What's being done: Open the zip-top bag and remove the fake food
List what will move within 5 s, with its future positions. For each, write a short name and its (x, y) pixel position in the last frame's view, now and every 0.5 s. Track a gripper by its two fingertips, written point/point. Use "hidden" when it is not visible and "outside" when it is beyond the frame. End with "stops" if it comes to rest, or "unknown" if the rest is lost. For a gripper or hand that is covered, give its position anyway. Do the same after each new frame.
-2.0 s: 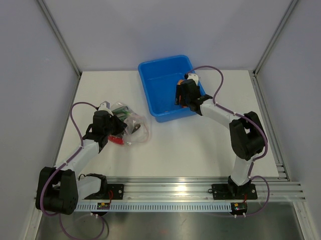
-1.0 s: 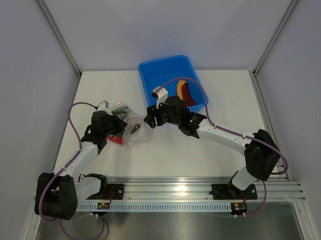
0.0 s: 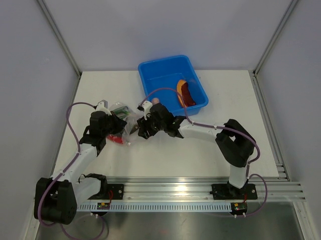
robot's left gripper: (126, 122)/(126, 122) (126, 121)/(128, 120) (114, 123)/(126, 117) (99, 133)/(110, 121) (101, 137)/(111, 124) (108, 127)/(109, 125) (102, 134)/(112, 121) (97, 137)/(105, 122) (104, 134)/(109, 124) (105, 134)/(108, 127) (107, 136)/(109, 129)
robot's right gripper: (139, 135)/(145, 129) (138, 135)/(142, 132) (139, 134)/(144, 131) (139, 134)/(145, 130) (139, 133)/(145, 129) (139, 133)/(144, 130) (139, 134)/(144, 130) (138, 134)/(144, 130) (138, 135)/(144, 131) (138, 138)/(144, 134) (134, 141)/(140, 137)

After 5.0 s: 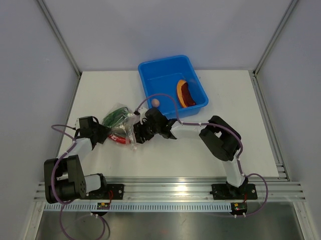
clear zip-top bag: (123, 127) (123, 130) (123, 130) (123, 130) (125, 131) (127, 131) (129, 131) (130, 131) stops
red toy chili pepper: (117, 139) (117, 141) (118, 142) (120, 142) (126, 139) (131, 134) (141, 126) (160, 112) (180, 97) (183, 91) (177, 93)
robot's right gripper: (134, 141)/(140, 137) (128, 149)/(132, 144) (130, 148)/(132, 145) (133, 146)/(133, 146) (138, 141)/(138, 141) (143, 137)/(143, 137) (151, 131)/(151, 131) (166, 120)/(166, 120) (179, 111)/(179, 111) (186, 106)/(186, 106) (181, 105)/(181, 105)

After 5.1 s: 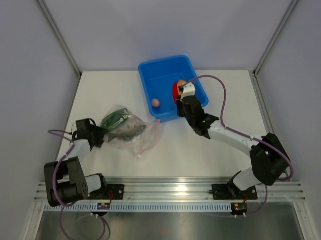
clear zip-top bag: (131, 131) (131, 131) (131, 131) (130, 131) (129, 131) (126, 130) (124, 129) (122, 127) (121, 125) (119, 124) (118, 123)
toy egg: (155, 103) (156, 99) (156, 96) stops
red toy chili pepper: (176, 93) (161, 105) stops
grey toy fish: (127, 133) (127, 133) (127, 133) (127, 133) (127, 133) (126, 132) (125, 131) (124, 131) (122, 129) (121, 127) (120, 126)
green toy vegetable: (115, 119) (115, 119) (115, 119) (115, 119) (115, 119) (114, 118) (113, 118) (113, 117) (112, 116) (111, 115) (110, 114)
robot's left gripper: (103, 140)/(106, 131) (103, 140)/(106, 131) (103, 139)/(106, 131) (104, 139)/(107, 131) (104, 139)/(107, 131) (104, 139)/(107, 131) (105, 139)/(108, 130) (105, 138)/(108, 130) (105, 138)/(108, 130) (107, 136)/(110, 129) (112, 135)/(116, 128)
robot's right gripper: (178, 104)/(182, 103) (167, 109)/(177, 105) (151, 132)/(157, 124) (149, 138)/(154, 130) (146, 140)/(153, 132) (142, 142)/(149, 132) (142, 143)/(147, 129) (139, 141)/(141, 126) (138, 138)/(137, 124) (137, 134)/(136, 120) (132, 132)/(130, 118)

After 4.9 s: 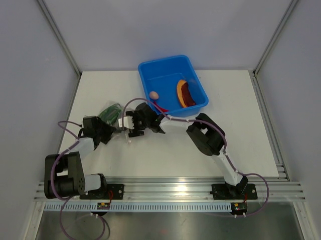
clear zip-top bag: (118, 124) (119, 123) (120, 121) (121, 121) (125, 122) (126, 124) (124, 125) (123, 126) (123, 127) (121, 127) (120, 126)
grey toy fish: (120, 127) (120, 126) (121, 124) (122, 123) (127, 127) (128, 129) (127, 130) (128, 131) (130, 131) (132, 129) (137, 123)
green toy vegetable: (110, 115) (112, 113) (112, 113) (112, 113) (118, 114) (122, 115) (122, 117) (121, 118) (119, 118) (116, 119) (111, 120)
robot's left gripper: (112, 136)/(116, 129) (115, 132)/(119, 125) (115, 132)/(119, 127) (116, 132)/(119, 127) (113, 134)/(118, 127) (110, 134)/(116, 126) (108, 134)/(114, 126) (105, 135)/(110, 125) (102, 135)/(107, 126) (98, 138)/(102, 128) (95, 142)/(99, 132)
robot's right gripper: (133, 132)/(131, 118) (132, 131)/(132, 117) (131, 126)/(132, 111) (133, 126)/(133, 117) (141, 130)/(141, 124) (137, 133)/(136, 127) (135, 137)/(135, 131) (136, 136)/(136, 130) (139, 136)/(140, 130) (141, 134)/(142, 128) (153, 130)/(154, 124)

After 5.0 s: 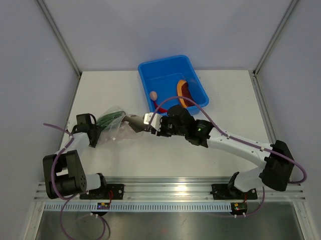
clear zip-top bag: (119, 126) (120, 130) (120, 130) (120, 130) (120, 130) (120, 131) (120, 131) (119, 133) (118, 134) stops
grey toy fish: (137, 123) (155, 93) (174, 85) (181, 91) (182, 94) stops
robot's left gripper: (95, 142)/(99, 132) (95, 142)/(99, 132) (95, 141)/(99, 131) (95, 141)/(99, 132) (95, 141)/(99, 132) (96, 141)/(100, 132) (96, 142)/(100, 132) (96, 142)/(100, 133) (95, 141)/(99, 131) (93, 131)/(103, 119) (99, 131)/(109, 119)
robot's right gripper: (155, 129)/(156, 123) (168, 108)/(172, 103) (180, 96)/(184, 93) (182, 94)/(189, 89) (174, 89)/(185, 86) (145, 114)/(156, 110) (142, 129)/(152, 125) (138, 134)/(146, 130) (130, 144)/(136, 139) (130, 147)/(136, 141) (133, 144)/(140, 138)

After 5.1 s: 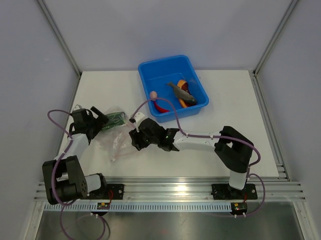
clear zip-top bag: (115, 134) (115, 133) (115, 128) (115, 127) (115, 127) (115, 127) (116, 128) (120, 131) (125, 134) stops
green toy vegetable: (111, 121) (111, 121) (108, 119) (107, 118) (107, 118) (107, 118) (108, 120) (111, 125) (113, 130) stops
robot's left gripper: (98, 130)/(108, 118) (102, 127)/(104, 125) (98, 129)/(98, 129) (93, 138)/(102, 125) (94, 138)/(103, 124) (93, 138)/(101, 124) (92, 138)/(99, 124) (92, 133)/(101, 120) (100, 131)/(111, 121) (106, 128)/(106, 127) (103, 127)/(103, 127)
robot's right gripper: (133, 144)/(140, 138) (132, 143)/(138, 137) (133, 133)/(139, 129) (130, 128)/(139, 123) (132, 131)/(143, 125) (122, 143)/(132, 139) (128, 142)/(128, 142) (145, 145)/(145, 145) (148, 145)/(148, 145) (147, 146)/(147, 146) (145, 149)/(151, 144)

